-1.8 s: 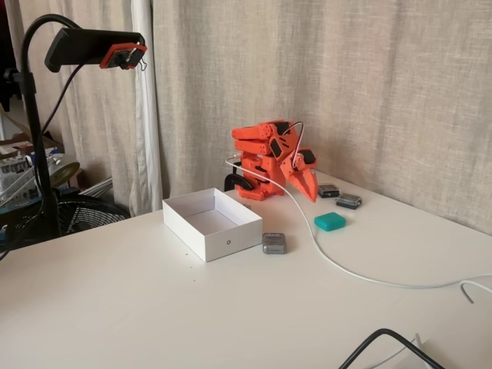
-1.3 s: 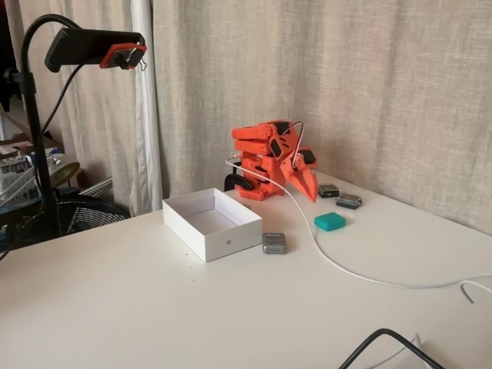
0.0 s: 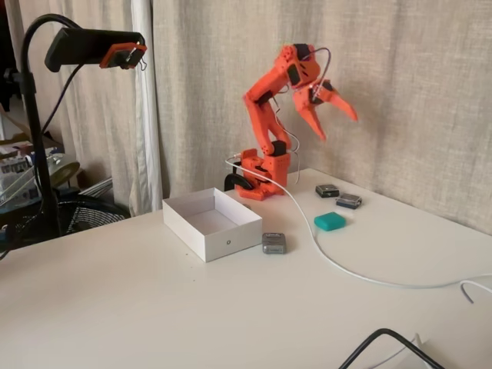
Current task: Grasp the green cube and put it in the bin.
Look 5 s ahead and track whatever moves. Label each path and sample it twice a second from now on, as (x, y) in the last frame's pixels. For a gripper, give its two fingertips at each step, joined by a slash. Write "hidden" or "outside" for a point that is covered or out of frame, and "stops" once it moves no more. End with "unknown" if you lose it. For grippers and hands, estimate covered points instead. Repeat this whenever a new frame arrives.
green cube: (330, 221) (330, 221) (328, 221) (327, 221) (323, 220) (322, 220) (318, 219) (291, 206) (264, 193) (238, 216) (218, 236)
gripper: (328, 145)/(354, 135) (315, 211)/(342, 217) (314, 220)/(341, 227) (313, 221)/(338, 228) (313, 223)/(331, 228) (316, 223)/(330, 227) (319, 225)/(334, 227) (336, 215)/(351, 209) (259, 204)/(268, 201) (222, 211)/(227, 211) (222, 216)/(233, 216)

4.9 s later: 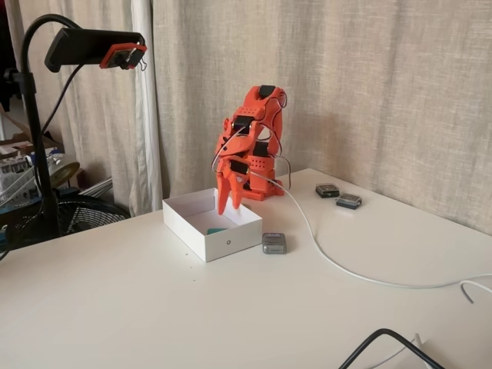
gripper: (221, 216)/(231, 217) (259, 198)/(276, 181) (341, 140)/(348, 106) (331, 183)/(346, 164) (313, 197)/(317, 196) (312, 197)/(312, 197) stops

